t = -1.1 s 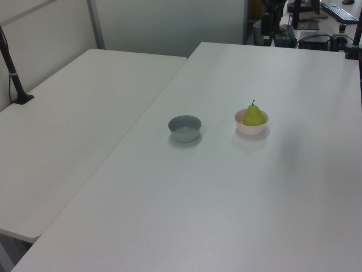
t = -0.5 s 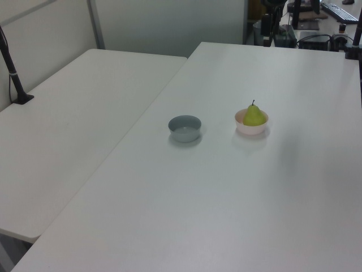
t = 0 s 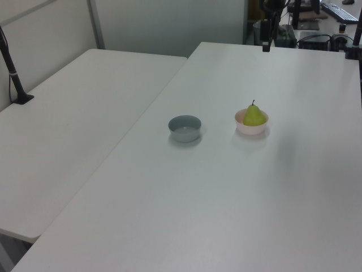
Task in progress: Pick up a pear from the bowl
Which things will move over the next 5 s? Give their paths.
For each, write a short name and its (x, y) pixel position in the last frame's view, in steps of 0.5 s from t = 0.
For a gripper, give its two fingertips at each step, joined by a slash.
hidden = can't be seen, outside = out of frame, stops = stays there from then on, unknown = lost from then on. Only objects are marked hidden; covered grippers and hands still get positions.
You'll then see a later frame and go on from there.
green pear: (255, 117) (255, 117) (255, 117) (255, 117) (255, 117) (255, 117) (254, 112) (253, 94) (257, 77) (261, 73) (258, 83)
gripper: (273, 39)/(266, 51) (270, 55)/(269, 67) (264, 85)/(264, 98) (257, 104)/(257, 117) (255, 111)/(256, 123) (252, 114)/(253, 125) (251, 113)/(252, 123) (251, 89)/(251, 98) (256, 74)/(255, 83) (262, 67)/(259, 75) (258, 80)/(255, 89)

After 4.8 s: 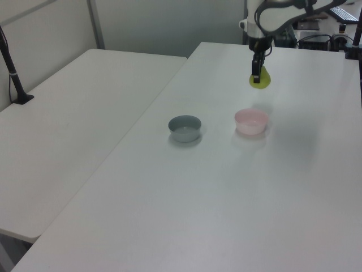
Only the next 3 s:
green pear: (260, 78) (256, 90) stops
gripper: (260, 74)/(257, 82) (256, 86)/(254, 95) (256, 84)/(252, 95) (252, 72)/(247, 84) (251, 63)/(245, 76) (270, 40)/(263, 52) (270, 40)/(263, 53)

